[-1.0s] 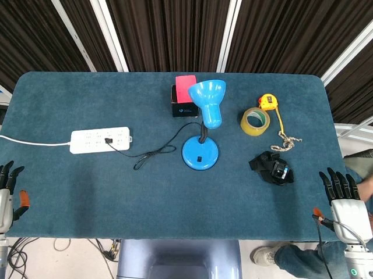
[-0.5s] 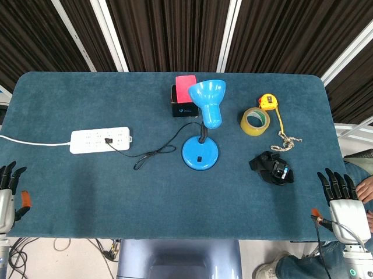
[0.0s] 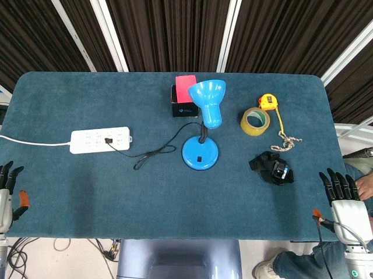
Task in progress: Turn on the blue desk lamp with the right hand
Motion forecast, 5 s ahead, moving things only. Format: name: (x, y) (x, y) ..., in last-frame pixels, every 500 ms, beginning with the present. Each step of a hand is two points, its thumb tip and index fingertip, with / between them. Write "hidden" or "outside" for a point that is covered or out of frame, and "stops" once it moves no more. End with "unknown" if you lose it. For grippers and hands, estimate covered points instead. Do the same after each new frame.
right robot hand: (315, 210)/(320, 173) (290, 203)/(290, 169) (255, 181)/(247, 155) (227, 173)/(217, 152) (217, 176)/(206, 158) (210, 176)/(199, 158) (210, 175)/(200, 158) (212, 176)/(201, 158) (210, 177)/(199, 159) (208, 178)/(199, 159) (207, 179)/(198, 160)
human hand on the right: outside (362, 210)/(357, 214) (363, 210)/(357, 213) (364, 210)/(357, 213) (364, 210)/(357, 213) (365, 211)/(357, 213) outside outside outside outside (365, 217)/(359, 221)

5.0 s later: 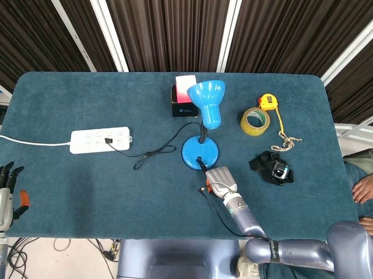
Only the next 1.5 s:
right robot hand: (207, 179)/(198, 160) (209, 176)/(200, 157) (226, 170)/(217, 148) (262, 185)/(255, 154)

